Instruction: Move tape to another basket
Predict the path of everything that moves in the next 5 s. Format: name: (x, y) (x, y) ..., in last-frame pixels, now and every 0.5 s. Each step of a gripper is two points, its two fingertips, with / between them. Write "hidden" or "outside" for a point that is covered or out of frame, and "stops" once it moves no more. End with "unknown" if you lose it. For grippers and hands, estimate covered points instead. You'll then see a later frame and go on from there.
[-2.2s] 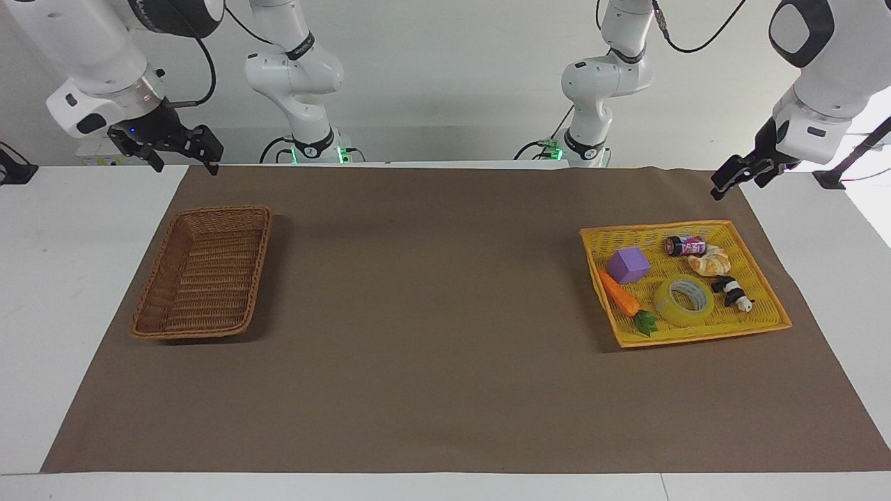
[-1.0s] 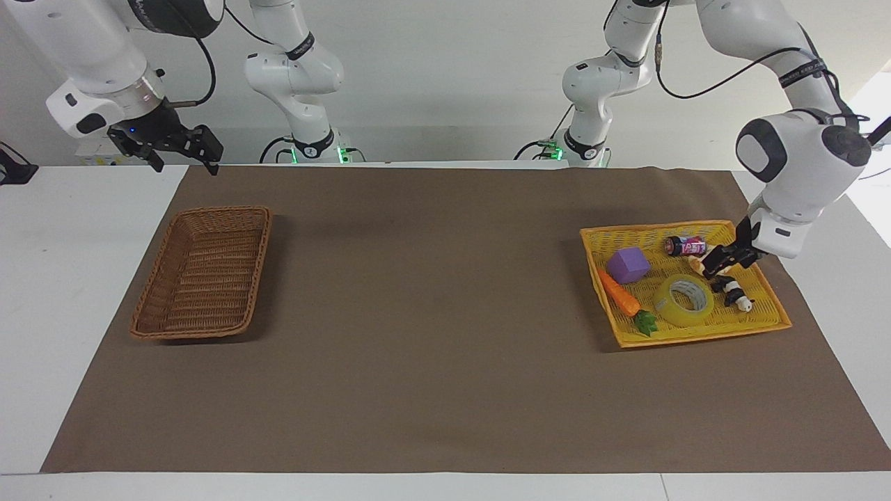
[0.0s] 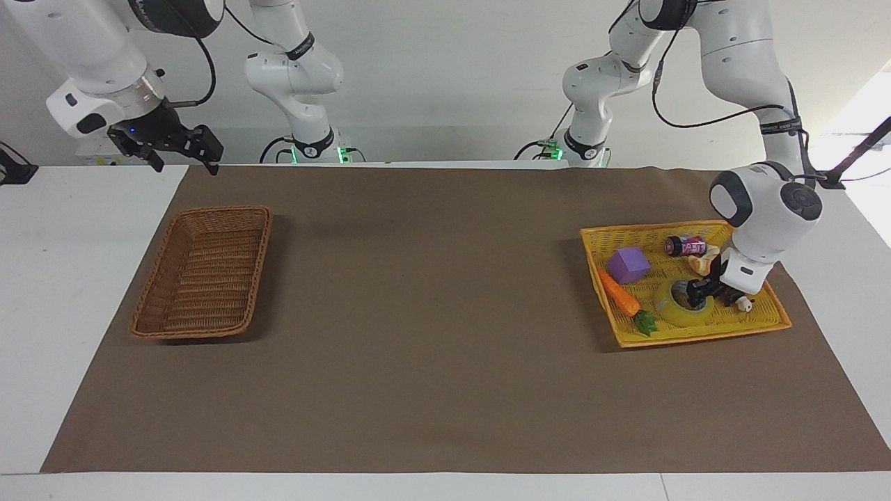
yellow tape roll: (684, 301) (686, 298) (680, 277) (575, 239) (557, 232) stops
robot's left gripper: (693, 304)/(709, 300) (695, 303)/(703, 302) (703, 282)/(711, 280) (577, 242)/(585, 242) (569, 239)/(577, 237) stops
robot's right gripper: (162, 168)/(214, 171) (162, 168)/(214, 171) (162, 168)/(214, 171) (162, 168)/(214, 171) (162, 168)/(214, 171) (270, 197)/(311, 181) (448, 224)/(485, 202) (508, 240)/(537, 226) (521, 230)/(550, 216) stops

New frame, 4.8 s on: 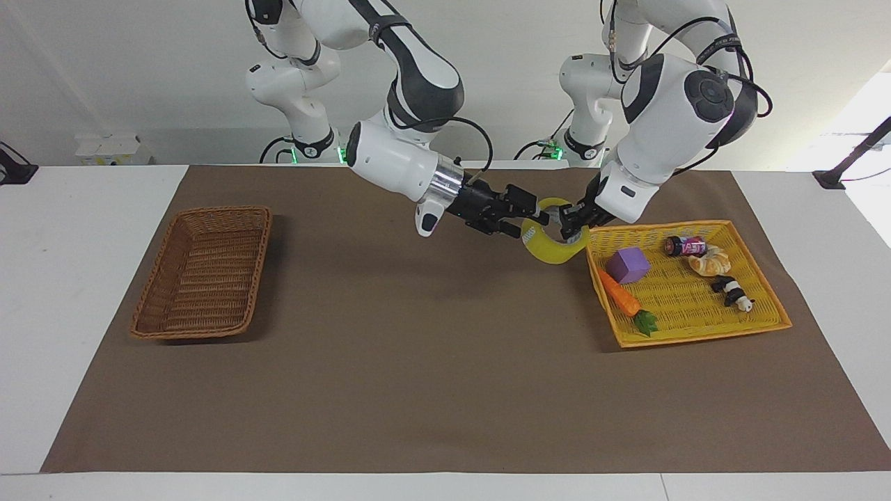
yellow tape roll: (554, 230) (554, 230) (553, 232) (513, 237) (430, 248) (272, 245) (210, 237) (217, 251) (218, 253) (213, 257) (208, 267)
robot's left gripper: (566, 235)/(574, 234) (566, 235)/(574, 234) (560, 224)/(583, 220) (645, 209)/(683, 199) (749, 199)/(792, 191) (744, 195)/(786, 186) (738, 192)/(781, 184) (727, 190)/(770, 185) (714, 180)/(758, 176) stops
robot's right gripper: (521, 233)/(547, 221) (530, 230)/(547, 222) (529, 231)/(546, 223) (527, 232)/(544, 224) (426, 249)/(440, 239) (253, 246)/(261, 236) (190, 239)/(197, 229) (201, 252)/(209, 244) (200, 254)/(212, 242) (193, 258)/(209, 242) (171, 257)/(204, 234)

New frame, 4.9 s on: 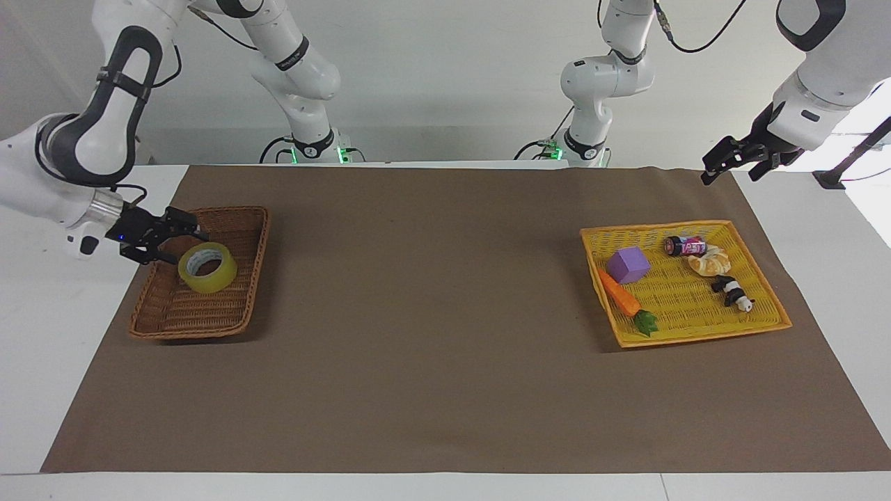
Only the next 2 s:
robot's right gripper: (176, 259)/(206, 238) (177, 232)/(221, 215) (158, 184)/(208, 179) (166, 187)/(218, 182) (165, 175)/(217, 171)

